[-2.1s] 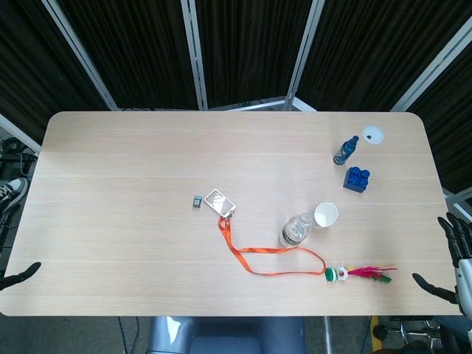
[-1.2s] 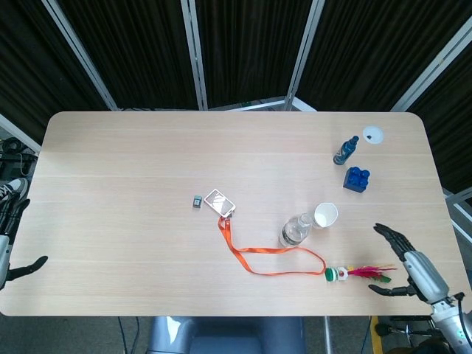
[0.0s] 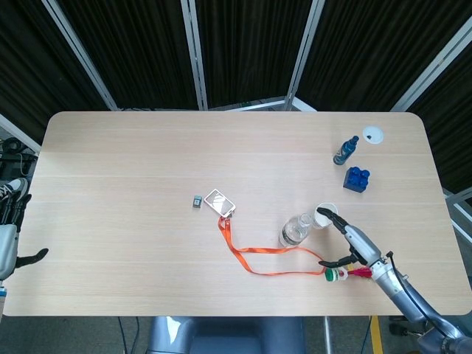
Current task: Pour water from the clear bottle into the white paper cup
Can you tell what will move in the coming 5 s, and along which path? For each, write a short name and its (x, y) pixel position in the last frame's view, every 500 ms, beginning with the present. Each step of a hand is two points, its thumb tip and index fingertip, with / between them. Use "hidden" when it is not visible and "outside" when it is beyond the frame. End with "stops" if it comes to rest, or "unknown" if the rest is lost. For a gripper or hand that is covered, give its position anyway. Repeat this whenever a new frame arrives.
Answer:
clear plastic bottle: (295, 231) (295, 231) (295, 231) (295, 230) (295, 229) (294, 228) (299, 225) (345, 215) (375, 217) (378, 218) (376, 213)
right robot hand: (319, 263)/(317, 209) (306, 251)/(305, 199) (294, 247)/(294, 196) (286, 245)/(285, 197) (283, 240)/(281, 203) (282, 232)/(280, 212) (285, 231)/(282, 215) (327, 218)/(327, 201) (357, 223)/(358, 203) (366, 227)/(363, 206) (368, 224)/(364, 201)

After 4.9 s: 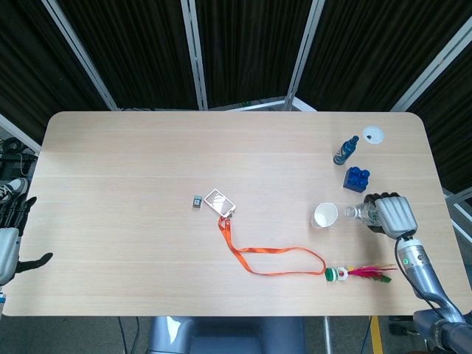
clear plastic bottle: (376, 214) (374, 208) (376, 205) (377, 205) (378, 205) (379, 204) (379, 204) (379, 204) (376, 203) (370, 202) (361, 203)
right robot hand: (368, 224)/(364, 202) (365, 219)/(359, 193) (367, 218)/(360, 191) (368, 218)/(360, 190) (368, 218)/(361, 190) (369, 218)/(362, 190) (369, 218)/(362, 190) (369, 218)/(362, 190) (366, 216)/(361, 188) (359, 213)/(357, 185) (343, 208)/(344, 188)

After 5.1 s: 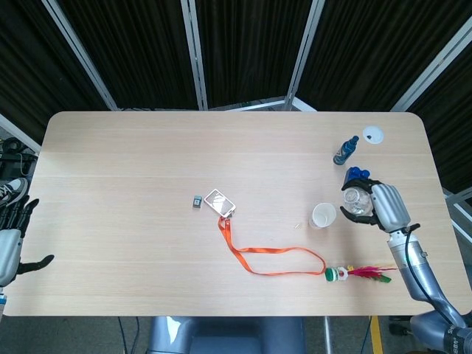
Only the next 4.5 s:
clear plastic bottle: (360, 203) (324, 210) (290, 221) (273, 223) (272, 224) (274, 226) (276, 227) stops
left robot hand: (54, 256)/(38, 199) (55, 256)/(42, 200) (56, 254)/(43, 198) (56, 254)/(43, 199) (57, 255)/(45, 200) (58, 256)/(46, 201) (58, 256)/(47, 202) (59, 257)/(48, 202) (58, 258)/(46, 202) (55, 259)/(41, 202)
right robot hand: (341, 207)/(342, 189) (308, 219)/(307, 201) (276, 231)/(273, 214) (260, 234)/(257, 217) (260, 232)/(258, 217) (262, 232)/(259, 213) (265, 234)/(264, 203) (268, 236)/(273, 191) (288, 243)/(289, 191) (332, 241)/(338, 188)

